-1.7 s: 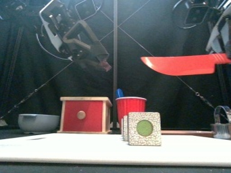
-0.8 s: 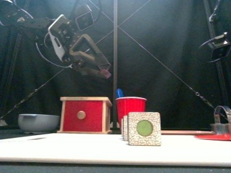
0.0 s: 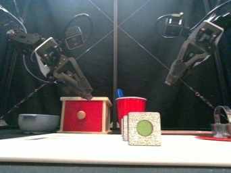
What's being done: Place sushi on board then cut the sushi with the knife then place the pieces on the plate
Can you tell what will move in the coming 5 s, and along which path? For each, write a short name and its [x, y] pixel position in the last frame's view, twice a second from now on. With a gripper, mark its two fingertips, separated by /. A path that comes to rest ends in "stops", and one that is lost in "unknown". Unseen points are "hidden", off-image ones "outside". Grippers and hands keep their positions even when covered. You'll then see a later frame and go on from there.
sushi piece with red centre: [131, 128] [131, 128] [131, 128] [131, 128] [146, 112] [161, 112] [165, 124] [166, 127] stops
left gripper: [91, 98]/[89, 99] [86, 103]/[83, 104] [83, 105]/[81, 106] [82, 107]/[80, 108] [82, 108]/[80, 109] [82, 109]/[80, 110] [82, 110]/[79, 111] [82, 111]/[79, 111] [81, 113]/[79, 114] [80, 115]/[78, 116] [80, 116]/[77, 117]
right gripper: [167, 83]/[169, 85] [142, 102]/[144, 104] [130, 119]/[131, 120] [130, 126]/[130, 127] [145, 112]/[145, 113] [160, 113]/[160, 113] [163, 126]/[164, 125] [162, 120]/[162, 120] [152, 113]/[151, 114] [144, 115]/[144, 116] [141, 121]/[141, 122]

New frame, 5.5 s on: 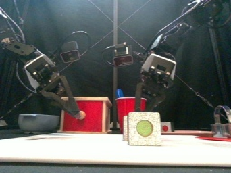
sushi piece with green centre: hidden hidden [175, 114] [178, 127] stops
sushi piece with red centre: [136, 128] [136, 128] [136, 128] [136, 128] [136, 128] [136, 128] [136, 128] [138, 125] [140, 123] [159, 101] [178, 109]
left gripper: [79, 117]/[77, 118] [79, 117]/[77, 118] [78, 118]/[76, 119] [77, 120]/[74, 120] [77, 120]/[74, 120] [77, 120]/[74, 120] [76, 120]/[74, 120] [75, 120]/[73, 121] stops
right gripper: [138, 126]/[138, 127] [159, 115]/[159, 116] [173, 114]/[174, 115] [176, 128]/[177, 128] [167, 114]/[167, 114] [158, 100]/[158, 101] [150, 92]/[149, 93] [144, 106]/[144, 106] [138, 119]/[138, 120] [154, 101]/[155, 102] [173, 110]/[175, 110]

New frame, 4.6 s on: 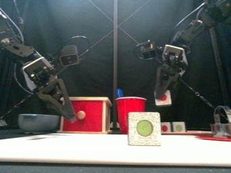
sushi piece with red centre: [163, 98] [181, 111] [191, 121] [193, 126] [192, 128] [192, 128] [192, 128] [192, 128] [192, 128] [192, 128] [197, 129]
sushi piece with green centre: [144, 129] [144, 129] [144, 129] [144, 129] [144, 129] [144, 129] [144, 129] [147, 116] [164, 108] [184, 115] [194, 115]
left gripper: [74, 121]/[72, 122] [74, 121]/[72, 122] [74, 121]/[72, 122] [74, 121]/[72, 122] [76, 120]/[73, 121] [78, 119]/[76, 119] [78, 119]/[75, 119] [77, 119]/[75, 120] [78, 119]/[75, 119] [78, 118]/[76, 119] [81, 117]/[79, 118]
right gripper: [158, 98]/[159, 99] [177, 112]/[178, 113] [186, 121]/[188, 121] [186, 120]/[184, 119] [179, 110]/[171, 112] [168, 95]/[157, 105] [152, 111]/[144, 115] [145, 115]/[143, 115] [160, 108]/[161, 108] [181, 116]/[182, 116] [191, 116]/[192, 116]

